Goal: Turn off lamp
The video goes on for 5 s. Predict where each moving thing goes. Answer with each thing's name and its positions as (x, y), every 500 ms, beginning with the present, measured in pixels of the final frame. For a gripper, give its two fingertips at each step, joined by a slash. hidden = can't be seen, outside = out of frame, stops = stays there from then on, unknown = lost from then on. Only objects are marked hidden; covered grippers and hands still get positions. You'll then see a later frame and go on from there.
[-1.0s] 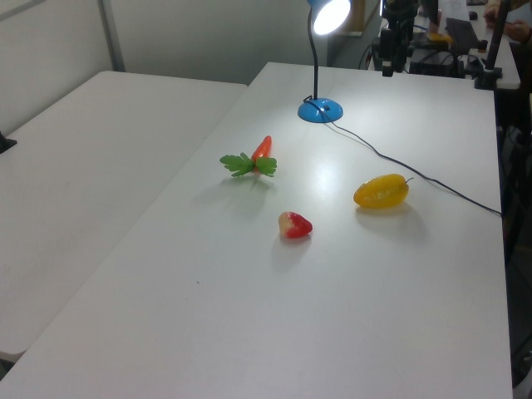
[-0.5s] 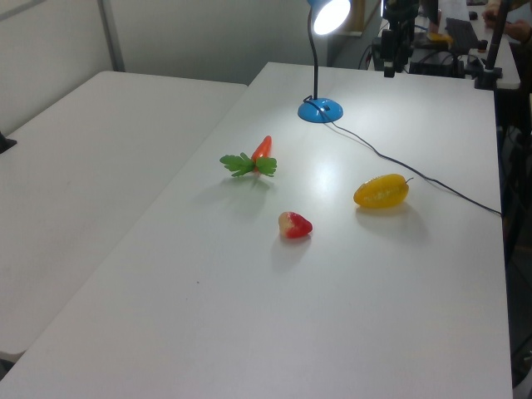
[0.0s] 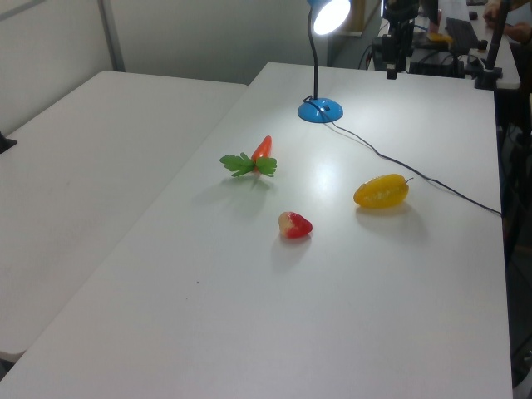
gripper: (401, 70)/(392, 78) (397, 68)/(397, 68) (375, 67)/(375, 68) (349, 82)/(349, 82) (336, 95)/(336, 95) (330, 100)/(330, 100) (327, 105)/(327, 105) (332, 104)/(332, 104) (328, 106)/(328, 106) stops

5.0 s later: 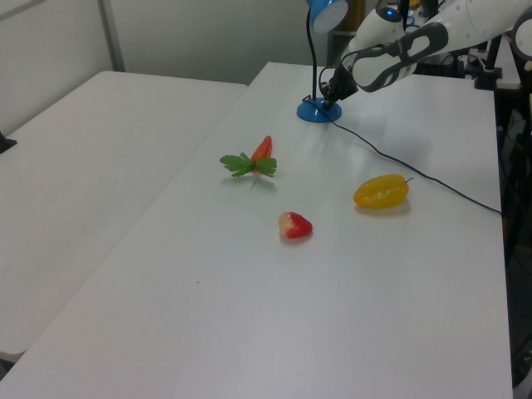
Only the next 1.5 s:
gripper: (327, 107)/(327, 107) (330, 100)/(330, 100) (339, 99)/(338, 99) (365, 88)/(364, 88)

